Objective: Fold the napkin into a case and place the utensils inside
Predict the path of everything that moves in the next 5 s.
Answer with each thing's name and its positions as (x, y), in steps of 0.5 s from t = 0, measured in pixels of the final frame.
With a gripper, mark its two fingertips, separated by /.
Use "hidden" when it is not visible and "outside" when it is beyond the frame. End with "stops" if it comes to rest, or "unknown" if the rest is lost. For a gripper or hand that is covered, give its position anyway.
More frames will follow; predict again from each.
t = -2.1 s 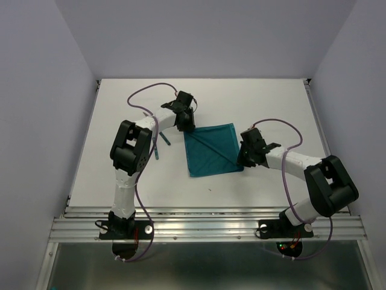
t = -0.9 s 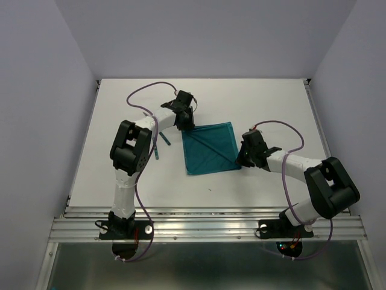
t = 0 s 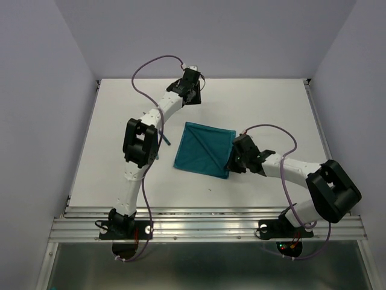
teal cloth napkin: (204, 150) (204, 150) (204, 150) (204, 150) (204, 150) (205, 149) (205, 147) (203, 146) (205, 144) (212, 142) (219, 141)
robot's left gripper: (191, 103)/(197, 102) (188, 107)/(195, 107) (220, 147)/(230, 150) (226, 166)/(235, 171) (223, 169)/(229, 173) (226, 167)/(226, 167) (221, 169)/(221, 169) (217, 167)/(217, 167) (216, 162)/(216, 162) (216, 163)/(216, 163) (221, 154)/(221, 154)
robot's right gripper: (225, 167)/(227, 168) (243, 150)/(248, 153) (259, 146)/(267, 151) (257, 147)/(266, 153) (257, 147)/(265, 153) (253, 147)/(263, 153) (235, 147)/(244, 154) (225, 140)/(232, 147) (221, 141)/(226, 145) (224, 143)/(224, 143) (233, 131)/(233, 131)

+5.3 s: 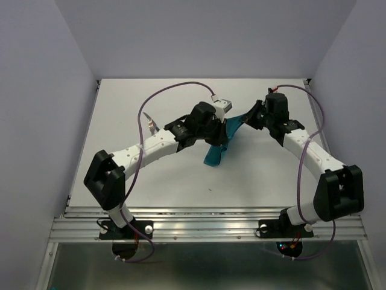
teal cloth napkin: (224, 140) (254, 134) (276, 147) (274, 155) (251, 151) (242, 151) (239, 152) (236, 153) stops
robot's left gripper: (228, 141)/(228, 141) (253, 135)/(253, 135) (277, 158)/(277, 158) (266, 159)/(266, 159) (232, 149)/(232, 149) (222, 155)/(222, 155) (216, 164)/(221, 165) (212, 167)/(220, 169) (207, 155)/(210, 155) (205, 135)/(205, 135) (203, 135)/(203, 135)
robot's right gripper: (242, 118)/(242, 118) (266, 109)/(266, 109) (297, 124)/(297, 124) (278, 124)/(278, 124) (236, 123)/(236, 123) (223, 129)/(223, 129) (213, 132)/(217, 132) (206, 127)/(212, 127) (231, 119)/(237, 120) (219, 131)/(225, 132) (211, 135)/(216, 136)

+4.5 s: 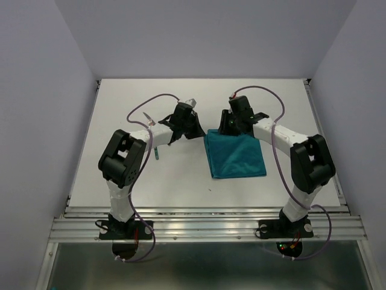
robot's right gripper: (219, 131)/(225, 132) (211, 135)/(216, 136) (209, 137)/(213, 137) (212, 136)/(212, 136) (210, 136)/(210, 136) (207, 136)/(207, 136) (206, 137)/(206, 137) (206, 137)/(206, 137) (207, 137)/(207, 137) (206, 134)/(206, 134) (201, 134)/(206, 135)

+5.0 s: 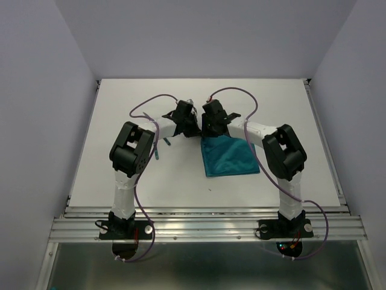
robot's left gripper: (200, 134)/(200, 134) (190, 134)/(198, 131) (199, 138)/(207, 136) (203, 136)/(203, 136) (202, 135)/(202, 135) (205, 133)/(205, 133) (205, 135)/(205, 135) (205, 133)/(205, 133) (200, 132)/(206, 132) (206, 124)/(206, 124) (207, 127)/(207, 127)
robot's right gripper: (201, 135)/(206, 135) (230, 123)/(238, 125) (244, 132)/(256, 136) (244, 134)/(256, 138) (246, 136)/(256, 140) (246, 129)/(255, 133) (248, 128)/(248, 128) (248, 123)/(251, 124) (251, 123)/(258, 125) (251, 118)/(252, 118) (252, 122)/(252, 122)

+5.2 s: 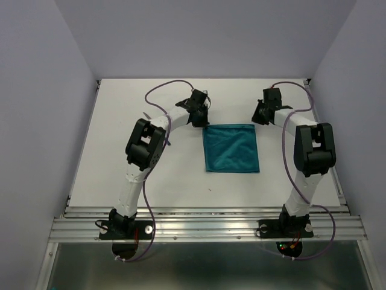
robot's left gripper: (207, 126)/(207, 126) (202, 121)/(207, 121) (199, 149)/(202, 149) (205, 164)/(212, 163) (208, 167)/(210, 167) (208, 168)/(208, 168) (206, 166)/(206, 166) (206, 166)/(206, 166) (203, 166)/(205, 166) (200, 141)/(204, 141) (203, 130)/(210, 130)
robot's right gripper: (253, 120)/(254, 120) (255, 127)/(255, 127) (229, 143)/(230, 143) (236, 146)/(239, 147) (251, 147)/(258, 150) (249, 154)/(257, 156) (252, 157)/(262, 160) (254, 159)/(258, 161) (251, 164)/(251, 164) (252, 142)/(259, 144) (252, 130)/(259, 133)

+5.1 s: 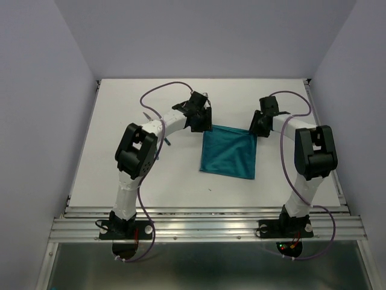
robot's left gripper: (202, 131)/(212, 130) (202, 132)/(209, 131) (206, 130)/(209, 129) (206, 129)/(210, 128) (197, 126)/(199, 126) (201, 125)/(201, 125) (204, 129)/(204, 129) stops
robot's right gripper: (252, 132)/(259, 134) (253, 131)/(254, 132) (251, 131)/(252, 132) (249, 126)/(258, 130) (231, 119)/(239, 121) (212, 124)/(218, 125) (207, 126)/(212, 126) (208, 129)/(209, 129) (208, 129)/(208, 129) (204, 128)/(204, 128) (204, 128)/(204, 128)

